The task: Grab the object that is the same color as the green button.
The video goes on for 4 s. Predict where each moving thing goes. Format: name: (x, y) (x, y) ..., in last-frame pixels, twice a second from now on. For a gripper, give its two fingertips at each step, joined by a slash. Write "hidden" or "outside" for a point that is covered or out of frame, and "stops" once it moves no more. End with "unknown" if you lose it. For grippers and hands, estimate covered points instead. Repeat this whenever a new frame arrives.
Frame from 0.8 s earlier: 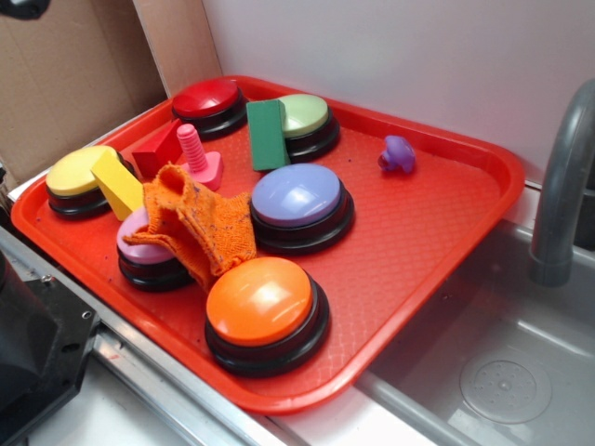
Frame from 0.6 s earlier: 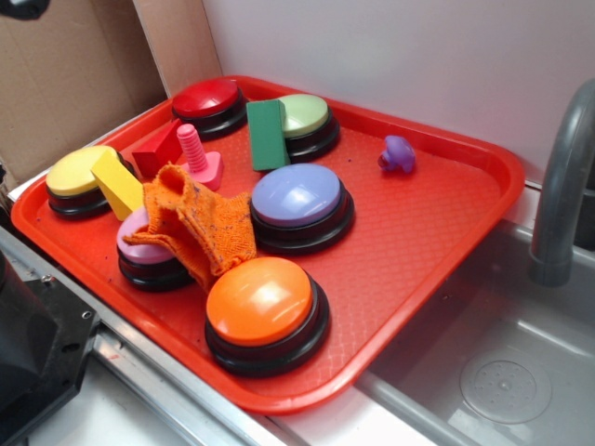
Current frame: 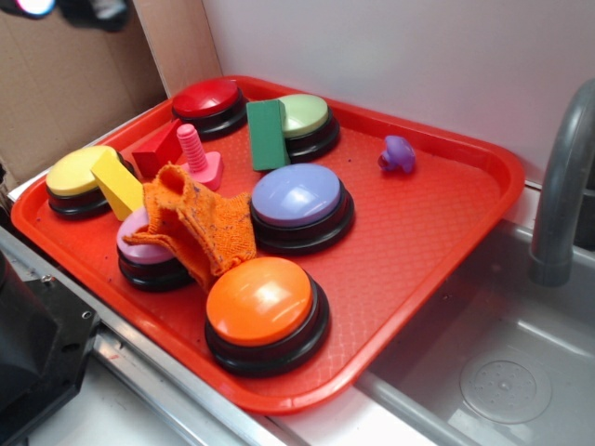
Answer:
green block: (268, 136) (268, 136) (268, 136) (268, 136) (268, 136) (268, 136) (267, 136) (255, 112) (224, 78)
robot's right gripper: (59, 25)/(118, 34) (171, 55)/(247, 55) (228, 93)/(298, 81) (228, 105)/(294, 92) (237, 119)/(303, 109) (241, 123)/(305, 114) (248, 128)/(296, 121) (241, 117)/(290, 115) (225, 60)/(273, 63)

